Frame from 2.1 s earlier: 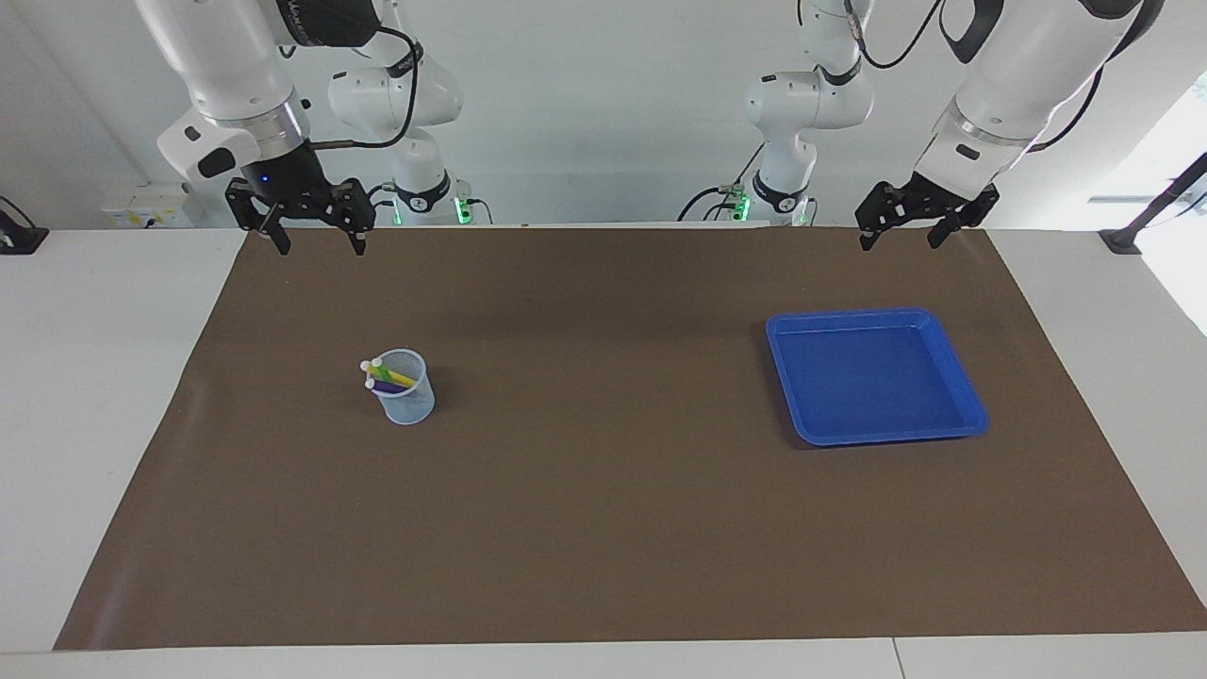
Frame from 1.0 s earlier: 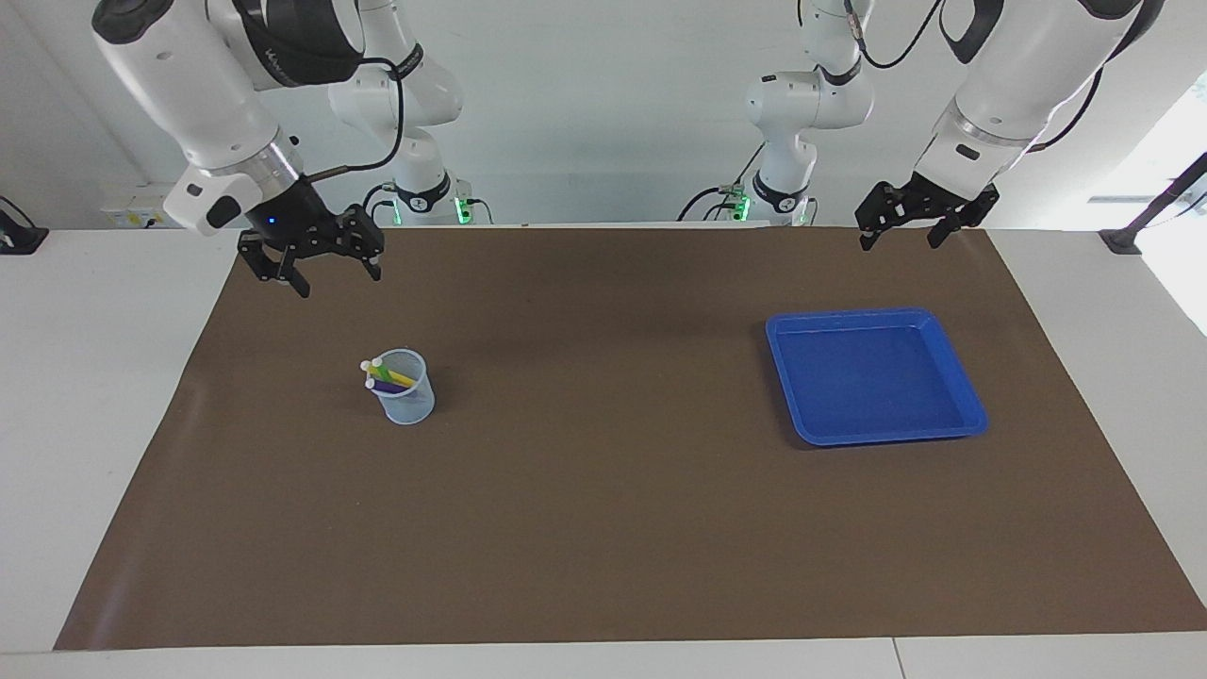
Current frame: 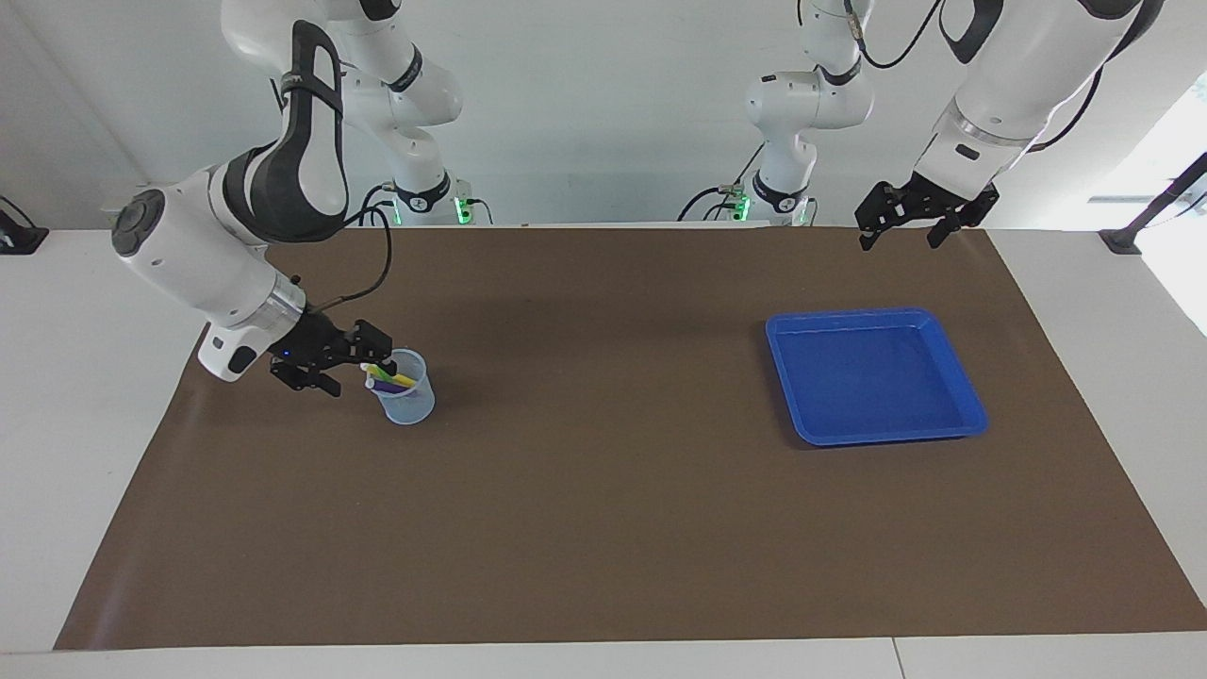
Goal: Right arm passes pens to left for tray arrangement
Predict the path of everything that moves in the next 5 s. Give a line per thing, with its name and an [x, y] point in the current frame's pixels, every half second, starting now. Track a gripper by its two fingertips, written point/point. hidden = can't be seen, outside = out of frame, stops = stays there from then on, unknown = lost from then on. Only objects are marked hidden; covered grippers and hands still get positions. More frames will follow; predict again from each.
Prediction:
purple pen: [394, 390] [394, 390] [394, 390] [395, 390] [397, 390] [398, 369] [457, 334] [560, 303] [660, 275] [705, 250] [712, 244]
robot's left gripper: [870, 244]/[932, 240] [870, 244]/[932, 240] [870, 244]/[932, 240] [870, 243]/[932, 240] [870, 243]/[932, 240] [869, 243]/[931, 240] [862, 243]/[922, 237] [831, 248]/[871, 228] [809, 279]/[806, 238] [775, 279]/[751, 230] [740, 271]/[717, 222]
robot's right gripper: [341, 392]/[393, 373] [357, 395]/[403, 381] [368, 393]/[398, 384] [375, 392]/[396, 385] [381, 389]/[390, 386] [373, 368]/[382, 366] [415, 318]/[424, 317] [535, 295]/[542, 296] [632, 261]/[638, 264] [675, 238]/[681, 242] [684, 231]/[690, 235]

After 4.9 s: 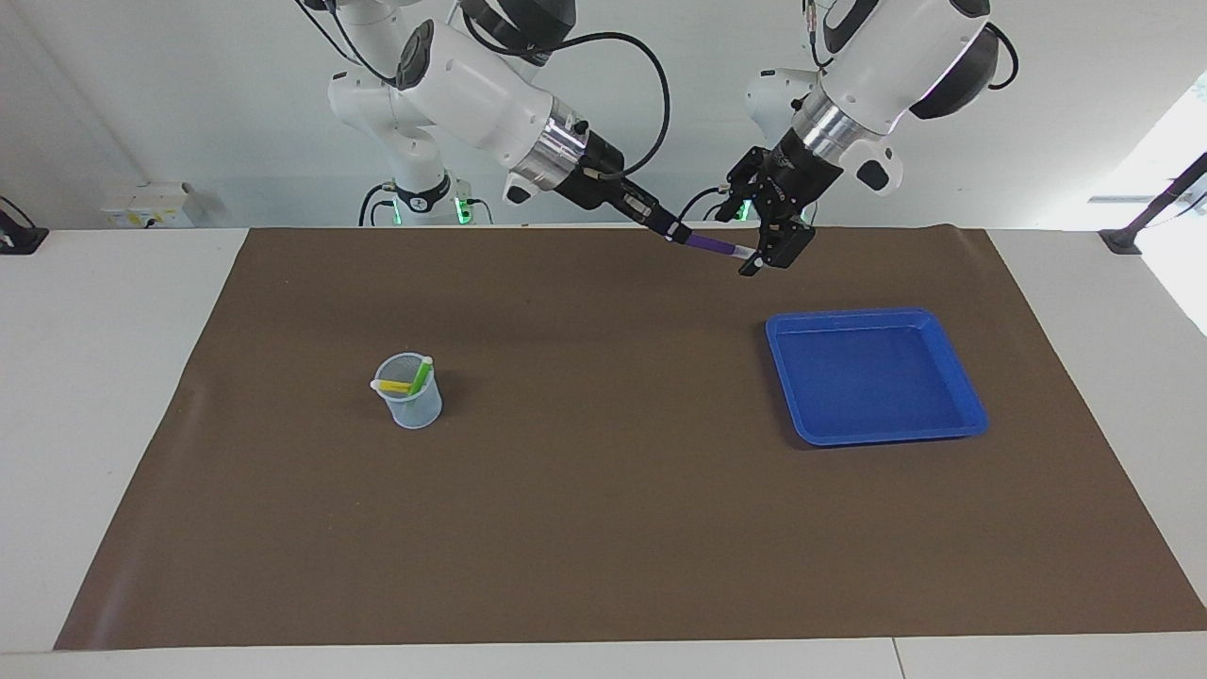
purple pen: [711, 245] [715, 241] [715, 241] [715, 241] [717, 241] [727, 245] [754, 255] [800, 266] [846, 316] [854, 367] [852, 379]
robot's left gripper: [743, 271]/[720, 222] [734, 267]/[716, 227] [730, 263]/[717, 234] [726, 256]/[719, 241] [725, 253]/[721, 245] [729, 256]/[725, 247] [755, 267]/[752, 259] [800, 280]/[804, 275] [853, 322]/[861, 320] [854, 379]/[863, 378] [848, 402]/[857, 401]
robot's right gripper: [684, 231]/[690, 235] [685, 230]/[691, 234] [685, 230]/[691, 234] [685, 230]/[691, 234] [686, 230]/[691, 234] [661, 237]/[683, 250] [550, 270]/[596, 287] [449, 302]/[501, 317] [394, 332]/[448, 345] [393, 357]/[432, 364] [411, 363]/[442, 367]

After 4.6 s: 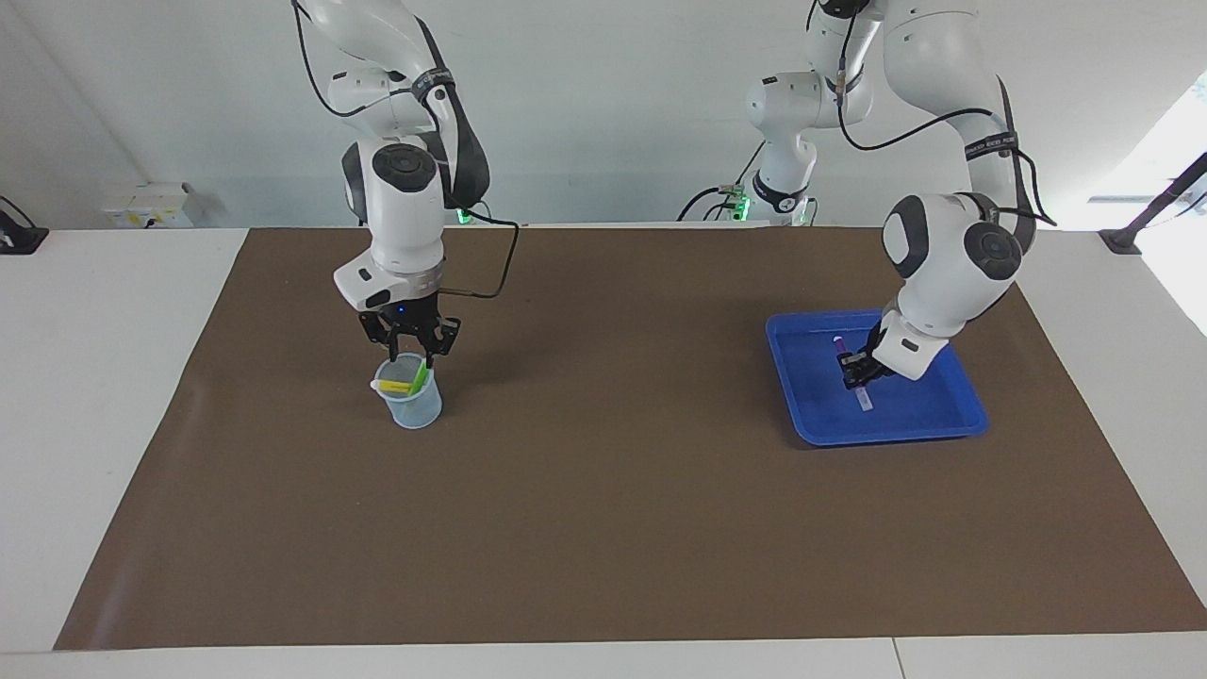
green pen: [415, 385] [415, 385] [415, 385] [413, 384] [405, 382] [428, 349] [555, 285] [631, 245] [674, 234] [713, 232] [737, 224]
robot's left gripper: [853, 385]/[862, 383] [848, 402]/[857, 401] [846, 401]/[855, 400] [835, 400]/[874, 394] [833, 400]/[878, 392] [837, 387]/[884, 379] [841, 323]/[882, 308] [823, 272]/[833, 243] [814, 254]/[801, 211] [758, 255]/[740, 205] [750, 258]/[731, 208]
robot's right gripper: [395, 359]/[430, 366] [413, 363]/[443, 367] [417, 361]/[443, 364] [421, 364]/[431, 365] [410, 356]/[421, 357] [434, 303]/[445, 304] [537, 254]/[545, 253] [610, 213]/[615, 215] [671, 211]/[675, 216] [705, 210]/[709, 215] [714, 203]/[718, 208]

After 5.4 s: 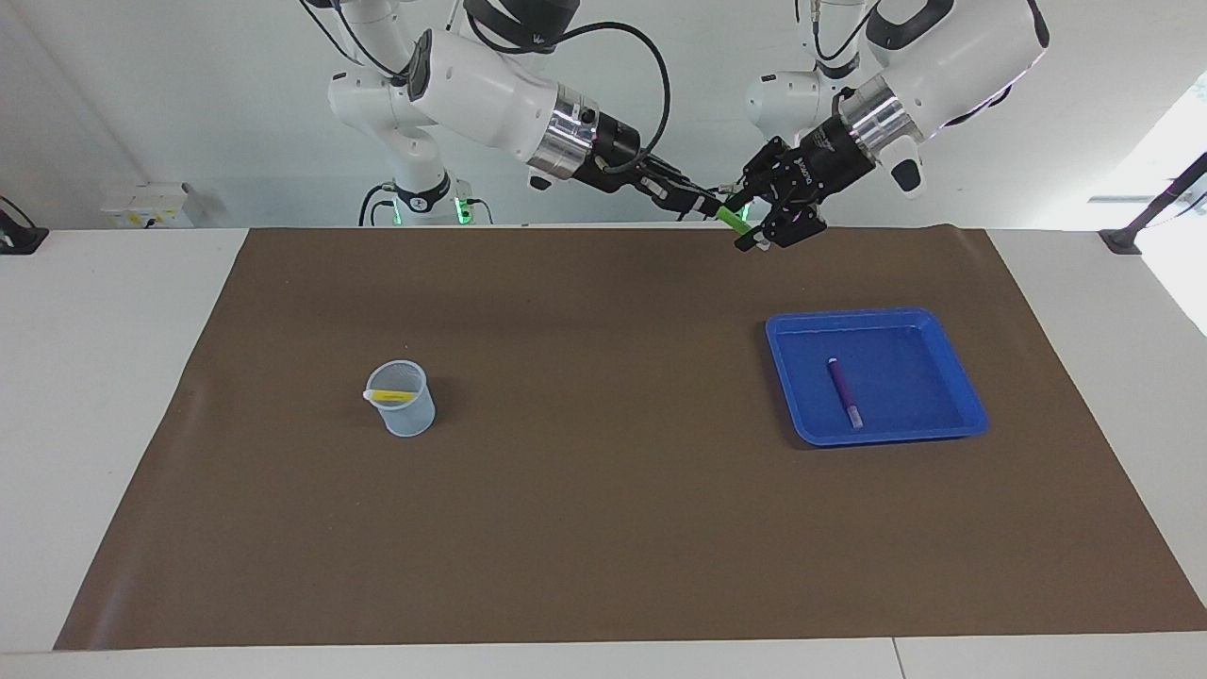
green pen: [737, 224] [739, 225] [739, 228] [741, 228] [781, 245] [850, 273] [902, 326] [893, 367] [885, 370] stops
robot's left gripper: [742, 245]/[729, 213] [737, 238]/[730, 219] [735, 233]/[731, 224] [738, 235]/[734, 226] [778, 253]/[775, 245] [854, 277]/[855, 273] [895, 320]/[902, 318] [890, 368]/[898, 367] [878, 366]/[885, 365] [869, 366]/[890, 363] [863, 365]/[905, 359]
robot's right gripper: [714, 204]/[718, 209] [713, 204]/[718, 209] [713, 205]/[718, 210] [699, 204]/[716, 221] [637, 241]/[674, 261] [514, 296]/[561, 312] [378, 337]/[429, 347] [347, 373]/[390, 386] [355, 390]/[392, 402] [367, 397]/[386, 403] [376, 398]/[384, 400]

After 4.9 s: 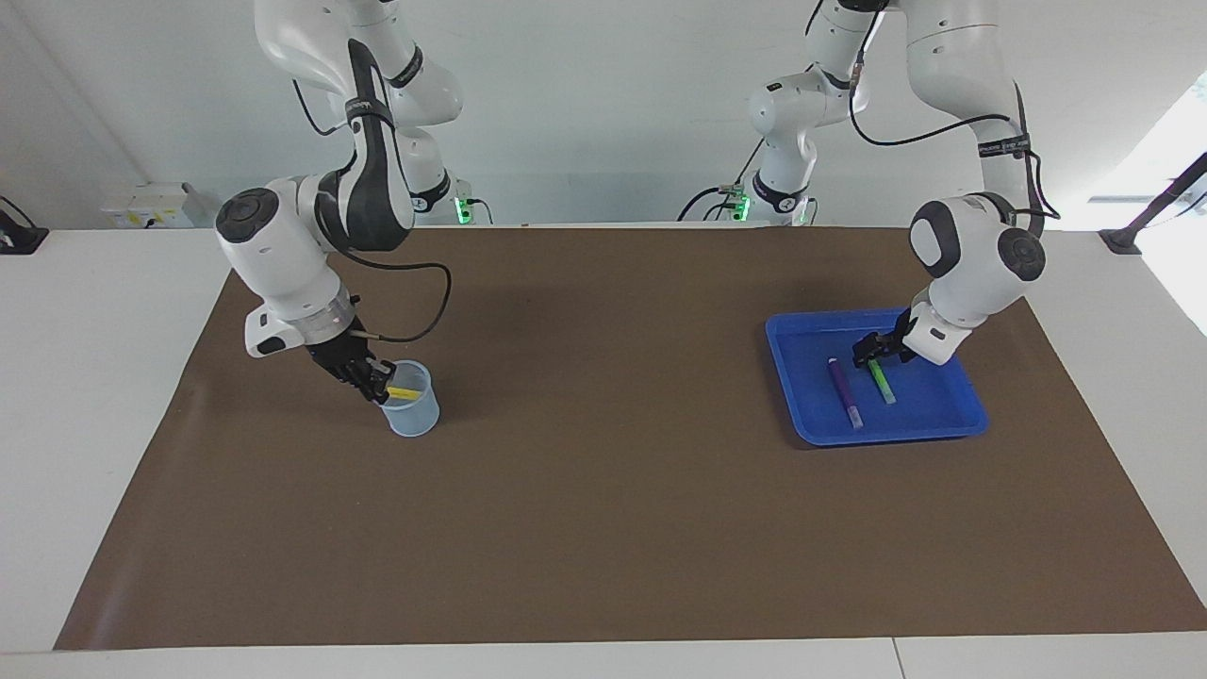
yellow pen: [402, 392] [422, 368] [467, 328] [576, 287] [672, 258] [702, 248] [730, 232] stops
robot's left gripper: [862, 365]/[905, 359] [877, 353]/[922, 348] [865, 322]/[906, 307] [828, 285]/[844, 251] [800, 253]/[784, 207] [754, 231]/[721, 193] [744, 253]/[714, 216] [745, 258]/[717, 223] [743, 255]/[720, 227] [738, 251]/[724, 234] [733, 247]/[728, 240]
robot's right gripper: [375, 398]/[383, 401] [376, 369]/[385, 371] [426, 323]/[435, 325] [546, 286]/[552, 289] [642, 259]/[646, 265] [684, 240]/[689, 245] stops

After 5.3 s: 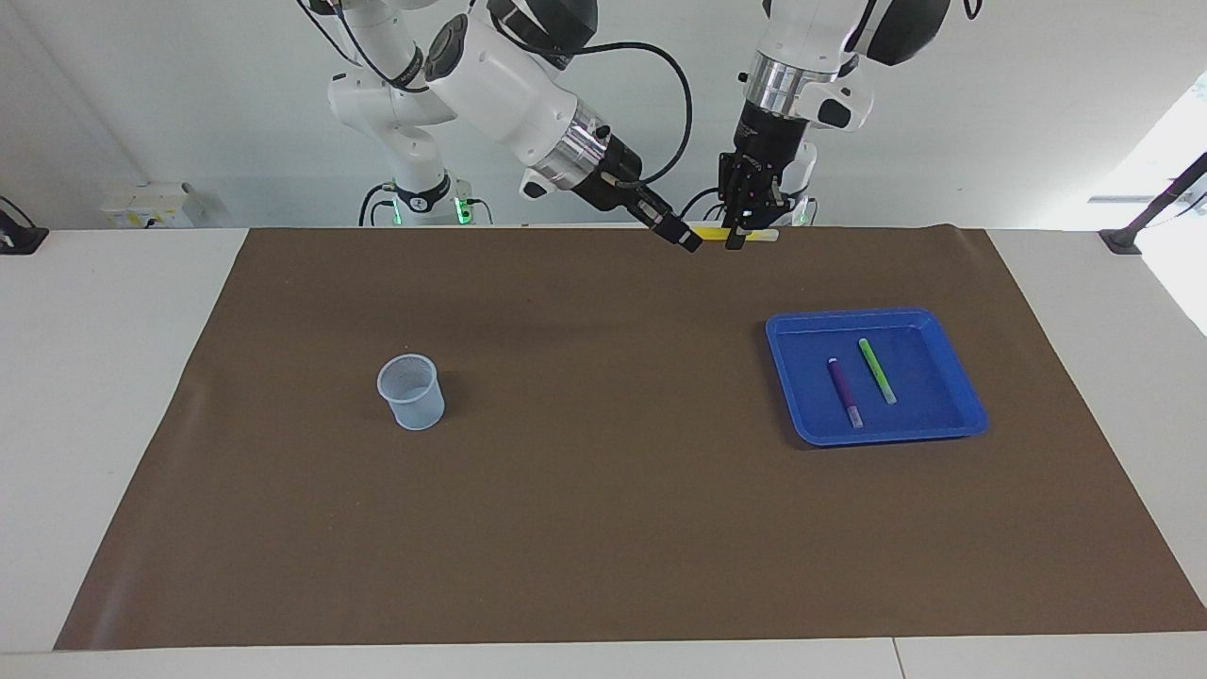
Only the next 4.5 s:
yellow pen: [734, 234] [788, 261] [842, 288] [894, 314] [915, 339] [918, 364] [914, 366] stops
robot's left gripper: [734, 247]/[728, 240] [762, 256]/[756, 249] [849, 298]/[848, 291] [891, 322]/[895, 317] [916, 356]/[924, 354] [915, 371]/[923, 370] [908, 369]/[918, 367] [896, 368]/[939, 362] [915, 354]/[964, 350] [895, 323]/[951, 317]
robot's right gripper: [690, 238]/[698, 246] [619, 263]/[652, 287] [473, 323]/[520, 338] [310, 349]/[369, 357] [250, 312]/[317, 318] [241, 260]/[313, 265] [252, 261]/[324, 265] [257, 261]/[328, 265] [265, 261]/[337, 264] [272, 261]/[342, 262]

